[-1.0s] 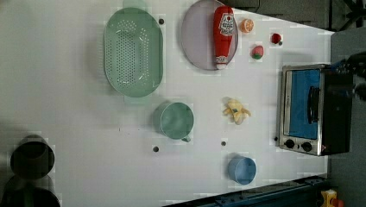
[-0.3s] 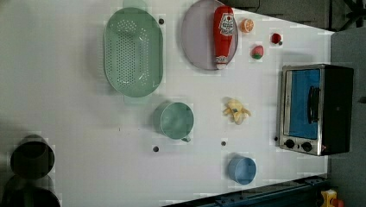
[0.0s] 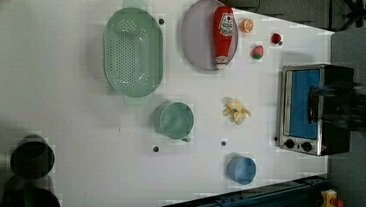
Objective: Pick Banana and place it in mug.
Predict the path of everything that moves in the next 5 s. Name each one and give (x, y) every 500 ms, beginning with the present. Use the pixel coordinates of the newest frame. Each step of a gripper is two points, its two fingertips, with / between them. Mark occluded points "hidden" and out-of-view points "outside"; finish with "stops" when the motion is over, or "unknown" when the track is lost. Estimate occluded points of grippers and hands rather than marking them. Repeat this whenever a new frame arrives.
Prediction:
yellow peeled toy banana: (237, 111) (237, 111) (237, 111) (237, 111) (235, 106) (238, 112) (276, 109) (260, 116) (240, 125) (219, 133) (194, 130)
black robot gripper: (312, 91)/(322, 116) (252, 112)/(268, 130) (242, 101)/(255, 117) (231, 104)/(246, 120) (229, 103)/(239, 113) (234, 110)/(243, 118) (272, 106)/(283, 116) (256, 113)/(268, 125) (236, 122)/(248, 134) (215, 130)/(228, 143) (189, 128)/(199, 140)

